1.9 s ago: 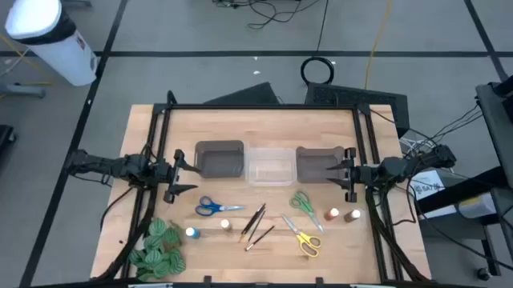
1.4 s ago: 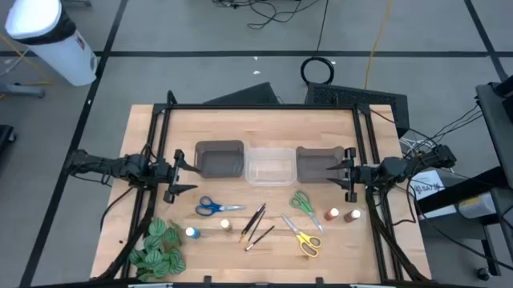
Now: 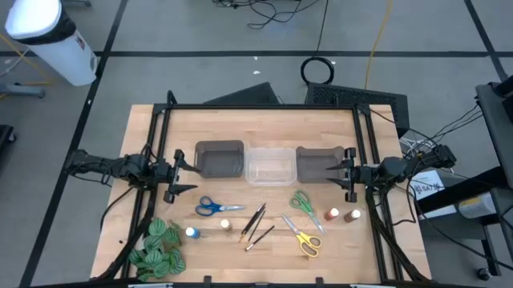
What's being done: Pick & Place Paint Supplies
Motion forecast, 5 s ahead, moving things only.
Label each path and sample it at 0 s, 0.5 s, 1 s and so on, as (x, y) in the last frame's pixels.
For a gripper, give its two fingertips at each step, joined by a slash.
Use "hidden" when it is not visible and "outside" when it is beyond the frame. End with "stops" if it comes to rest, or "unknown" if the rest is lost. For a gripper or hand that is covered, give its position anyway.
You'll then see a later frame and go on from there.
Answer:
robot's right gripper: (323, 180)/(323, 173) (323, 180)/(323, 173) (323, 180)/(323, 173) (323, 180)/(323, 173) (323, 180)/(323, 173) (336, 171)/(333, 165) (339, 170)/(337, 162) (341, 199)/(329, 179) (339, 202)/(345, 186) (353, 212)/(363, 198) (351, 215)/(362, 202)

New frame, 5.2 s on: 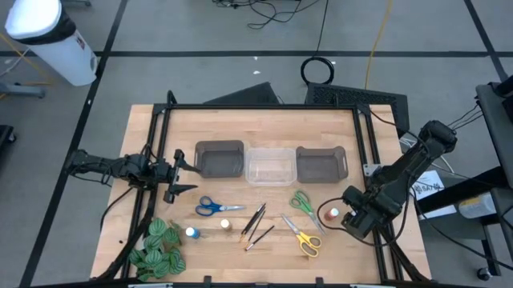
brown paint bottle: (352, 215) hidden hidden hidden (341, 187) (319, 178) (302, 168) (310, 153) (333, 155) stops
robot's right gripper: (351, 215)/(362, 203) (354, 215)/(360, 208) (360, 214)/(363, 209) (359, 196)/(363, 191) (351, 186)/(355, 182) (329, 177)/(333, 172) (304, 168)/(307, 163) (320, 150)/(324, 146) (342, 156)/(347, 152) (337, 156)/(341, 153) (337, 156)/(342, 153)

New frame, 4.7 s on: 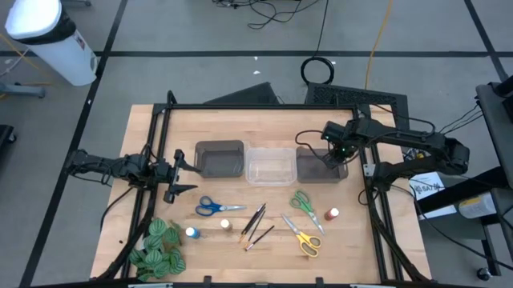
robot's right gripper: (338, 157)/(342, 153) (336, 156)/(342, 152) (333, 155)/(339, 151) (336, 153)/(342, 149) (312, 171)/(311, 164) (331, 219)/(324, 210) (330, 220)/(324, 211) (361, 233)/(351, 227) (371, 237)/(357, 227) (323, 227)/(316, 208) (323, 218)/(322, 201)

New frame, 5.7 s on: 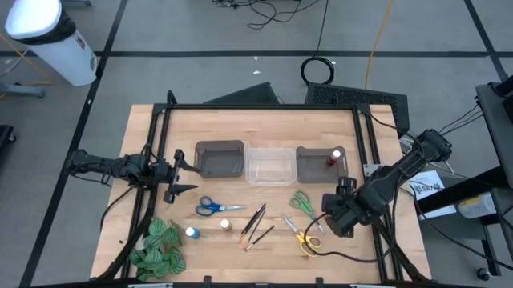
robot's right gripper: (336, 214)/(337, 199) (335, 217)/(336, 202) (335, 216)/(336, 202) (333, 218)/(333, 204) (333, 218)/(333, 204) (333, 218)/(333, 204) (333, 217)/(333, 204) (333, 215)/(334, 207) (334, 215)/(334, 208) (337, 211)/(337, 205) (339, 203)/(339, 197)

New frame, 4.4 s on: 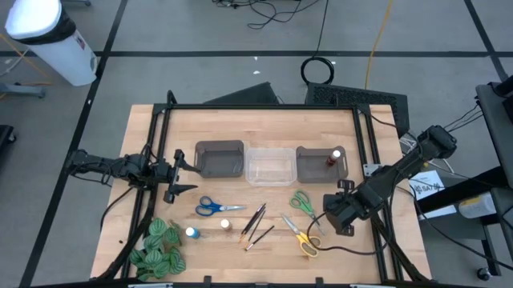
red paint bottle: hidden (334, 204) (336, 194) (335, 182) (337, 170) (340, 166) (341, 168) (340, 169) (338, 171) stops
robot's right gripper: (336, 212)/(337, 206) (338, 205)/(339, 199) (341, 194)/(342, 187) (340, 183)/(341, 177) (338, 170)/(339, 163) (344, 162)/(346, 157) (344, 169)/(347, 164) (340, 172)/(342, 168) (337, 172)/(339, 167) stops

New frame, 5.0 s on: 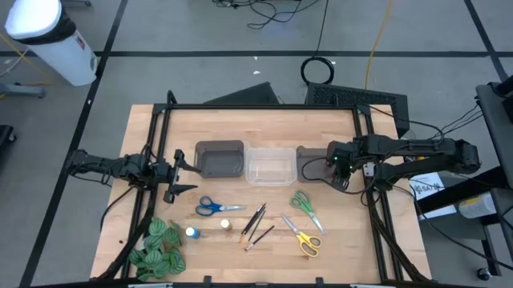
robot's right gripper: (336, 174)/(338, 168) (336, 176)/(339, 169) (335, 174)/(338, 168) (324, 169)/(326, 163) (316, 184)/(314, 176) (327, 169)/(326, 162) (332, 162)/(332, 155) (326, 178)/(325, 171) stops

